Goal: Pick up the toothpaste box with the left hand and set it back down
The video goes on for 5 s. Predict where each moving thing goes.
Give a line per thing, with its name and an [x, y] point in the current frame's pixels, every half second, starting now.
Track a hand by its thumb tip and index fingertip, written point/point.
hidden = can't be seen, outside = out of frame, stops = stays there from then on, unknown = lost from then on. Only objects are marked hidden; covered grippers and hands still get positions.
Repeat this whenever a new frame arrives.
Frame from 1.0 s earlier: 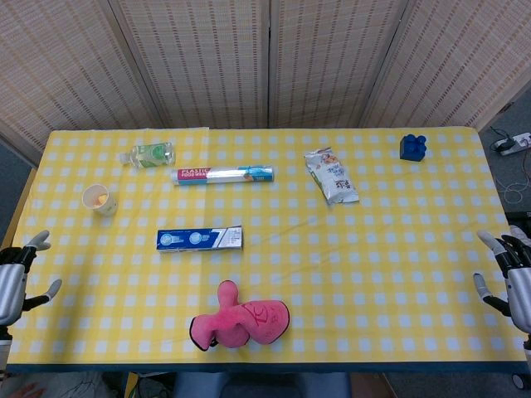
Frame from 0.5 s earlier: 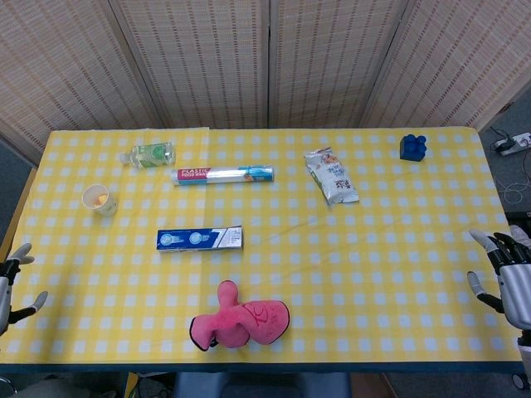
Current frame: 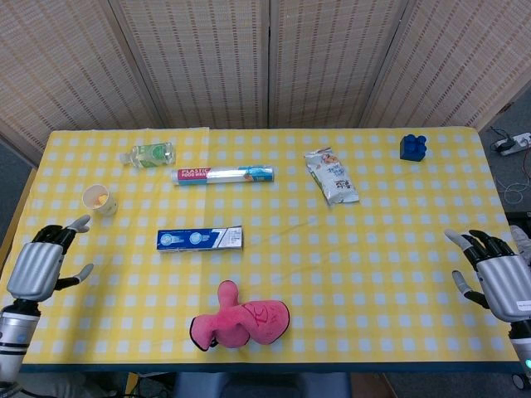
blue and white toothpaste box: [200, 239] [200, 239] [200, 239] [200, 239] [200, 239] [182, 232] [159, 222] [130, 213] [124, 214] [171, 237] [199, 258]
left robot hand: [91, 265]/[89, 216] [137, 252]/[150, 208] [146, 254]/[166, 213] [161, 257]/[182, 219] [165, 253]/[179, 223] [148, 243]/[162, 213] [127, 232]/[142, 200] [101, 227]/[114, 189] [95, 231]/[108, 191] [137, 248]/[149, 212] [161, 263]/[172, 220]
right robot hand: [455, 272]/[446, 231] [433, 279]/[418, 240] [434, 279]/[419, 240] [441, 279]/[429, 240] [448, 277]/[436, 237] [448, 278]/[436, 238] [447, 279]/[435, 239] [446, 279]/[434, 238] [443, 278]/[431, 238] [445, 278]/[433, 238] [449, 278]/[439, 238]

